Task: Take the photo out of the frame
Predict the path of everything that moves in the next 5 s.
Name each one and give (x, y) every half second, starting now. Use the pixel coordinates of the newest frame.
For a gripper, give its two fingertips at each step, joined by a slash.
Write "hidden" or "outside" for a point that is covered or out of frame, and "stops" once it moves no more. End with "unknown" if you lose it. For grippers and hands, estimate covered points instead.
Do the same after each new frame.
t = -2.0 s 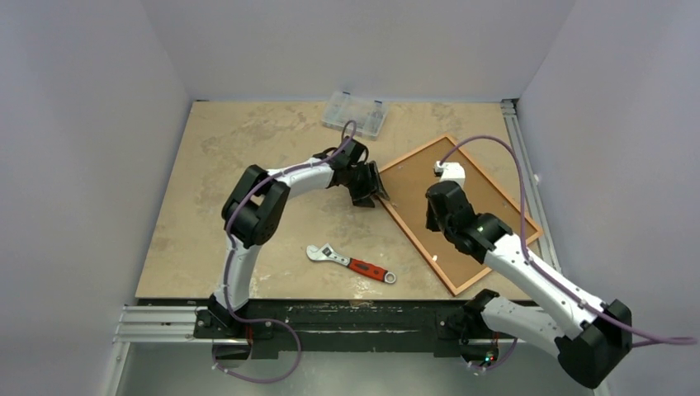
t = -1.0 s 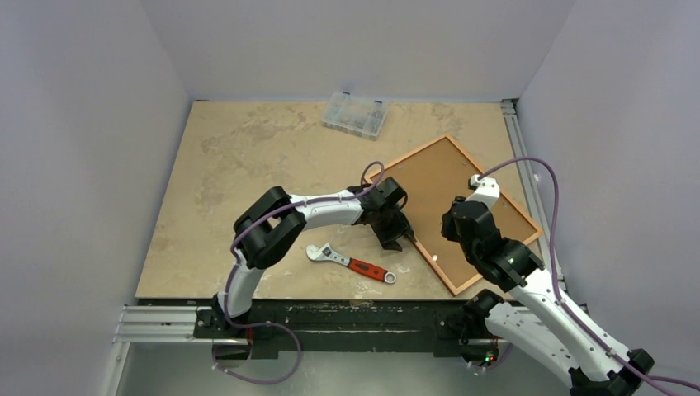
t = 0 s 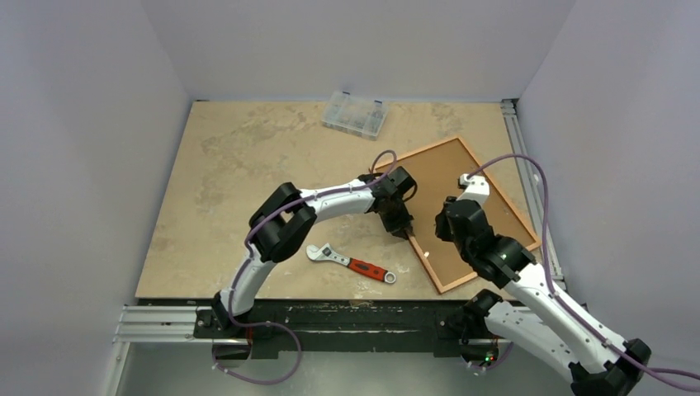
wooden picture frame: (453, 209) (439, 208) stops
robot's left gripper: (408, 235)/(409, 235) (386, 217)/(387, 216) stops
robot's right gripper: (439, 218)/(441, 218) (416, 224)/(419, 224) (395, 218)/(397, 218) (393, 220)/(396, 220) (394, 224)/(396, 223) (394, 227)/(397, 227) (395, 230)/(398, 230) (399, 239)/(402, 239) (395, 217)/(398, 217) stops

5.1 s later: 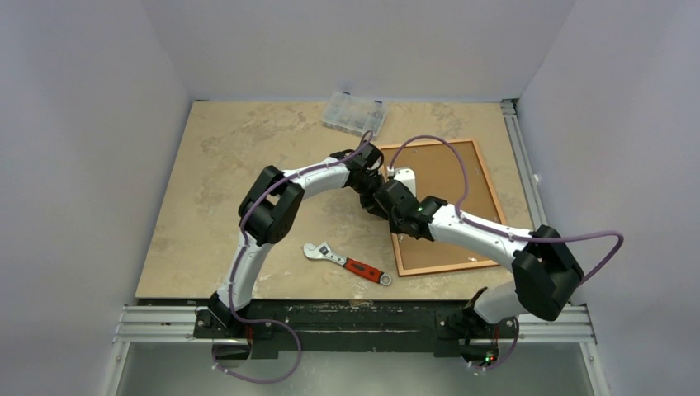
wooden picture frame: (442, 206) (442, 206) (442, 206) (442, 206) (442, 206) (442, 206) (446, 206) (450, 197) (440, 188) stops
robot's left gripper: (390, 217)/(392, 216) (390, 217)/(392, 216) (390, 217)/(392, 216) (390, 217)/(392, 216) (388, 217)/(400, 212) (393, 245)/(403, 243) (399, 248)/(402, 248) (385, 215)/(388, 216) (346, 196)/(360, 195) (379, 228)/(395, 217) (383, 230)/(394, 219)
robot's right gripper: (398, 223)/(401, 222) (398, 226)/(401, 226) (399, 227)/(402, 227) (402, 231)/(405, 231) (428, 226)/(431, 226) stops

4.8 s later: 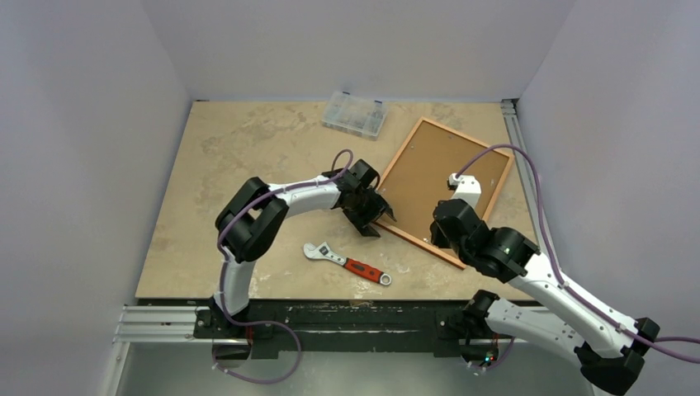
wooden picture frame: (440, 188) (443, 188) (452, 203) stops
robot's left gripper: (381, 234)/(394, 222) (387, 226)/(390, 223) (376, 211)/(379, 209) stops
robot's right gripper: (434, 226)/(437, 226) (434, 226)/(437, 226) (433, 227)/(436, 227) (428, 227)/(431, 227) (398, 223)/(401, 223) (393, 222)/(396, 221) (398, 226)/(401, 225) (398, 225)/(401, 225) (394, 221)/(397, 220) (399, 225)/(401, 224) (403, 222)/(406, 221)

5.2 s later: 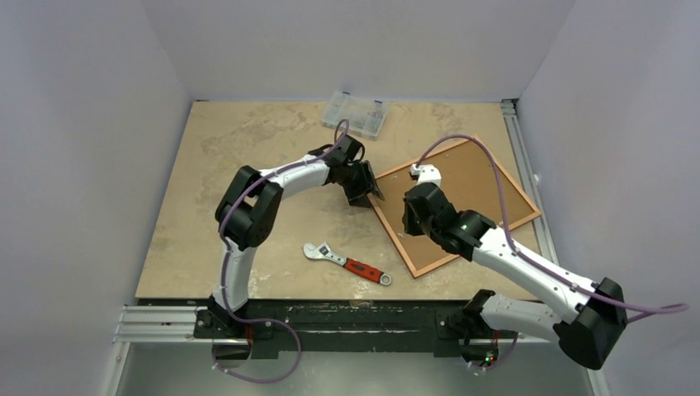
orange-handled screwdriver: hidden (363, 240) (287, 250) (281, 254) (280, 268) (277, 259) (275, 254) stops
robot's left gripper: (372, 204)/(382, 199) (305, 131)/(321, 127) (258, 134)/(282, 135) (250, 142)/(277, 144) (248, 141)/(274, 142) (250, 142)/(275, 143) (250, 142)/(276, 143) (256, 142)/(285, 143) (311, 155)/(335, 154) (387, 207)/(406, 214) (405, 227)/(421, 241)
robot's right gripper: (406, 219)/(409, 218) (359, 238)/(362, 237) (283, 249)/(286, 248) (277, 251)/(279, 249) (275, 267)/(277, 265) (277, 257)/(280, 255) (271, 254)/(282, 247) (298, 246)/(316, 235) (389, 242)/(418, 244) (465, 220)/(487, 245) (471, 238)/(482, 252)

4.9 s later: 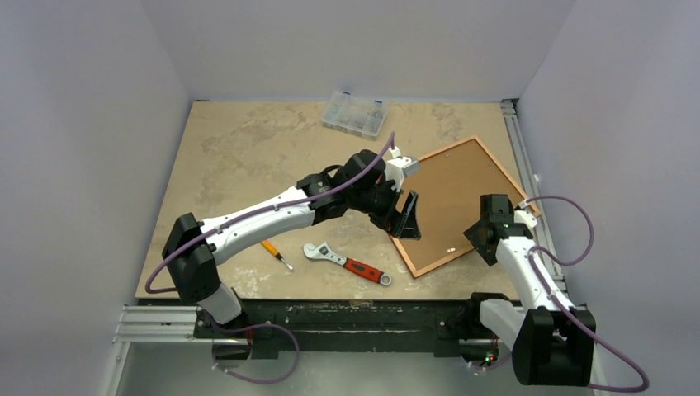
wooden picture frame: (448, 202) (448, 202) (448, 202) (445, 202) (442, 202) (441, 201) (439, 199) (439, 196) (439, 190) (433, 183) (435, 173)
robot's left gripper: (403, 223)/(419, 235) (410, 239)/(424, 255) (417, 246)/(431, 270) (429, 244)/(441, 274) (425, 254)/(428, 283) (424, 245)/(426, 268) (422, 249)/(422, 253) (421, 242)/(423, 247) (419, 236)/(421, 241) (416, 229)/(419, 234) (412, 219)/(430, 253)
robot's right gripper: (472, 239)/(484, 253) (468, 241)/(473, 248) (471, 244)/(472, 245) (472, 240)/(473, 241) (468, 243)/(469, 244) (466, 242)/(467, 244) (466, 237)/(467, 238) (458, 214)/(481, 236) (451, 200)/(469, 219) (455, 197)/(456, 200) (460, 178)/(463, 181)

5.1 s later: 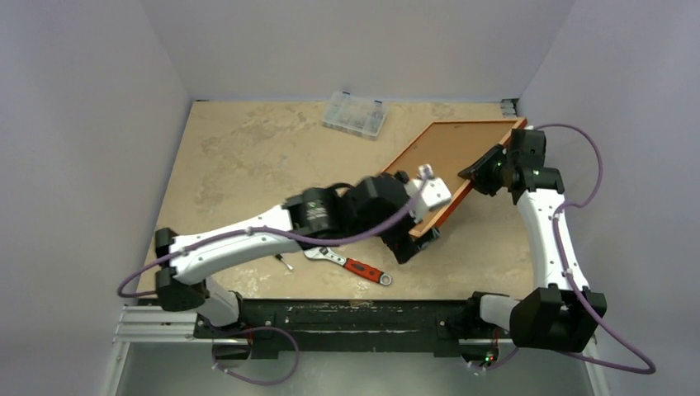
wooden picture frame: (436, 171) (459, 175) (484, 192) (440, 161) (441, 190) (452, 199) (450, 208) stops
robot's left gripper: (407, 209)/(426, 243) (367, 181)/(390, 203) (359, 191)/(382, 209) (344, 184)/(368, 202) (325, 176)/(352, 193) (326, 181)/(352, 197) (326, 183)/(352, 198) (336, 191)/(361, 203) (370, 225)/(393, 222) (385, 239)/(405, 236) (393, 233)/(406, 230)
robot's right gripper: (463, 175)/(466, 178) (493, 152)/(497, 155) (489, 137)/(494, 137) (428, 142)/(432, 140) (410, 183)/(412, 181) (413, 190)/(415, 188) (390, 207)/(412, 193) (378, 198)/(408, 192) (426, 205)/(457, 213) (446, 208)/(478, 221) (448, 211)/(480, 224)

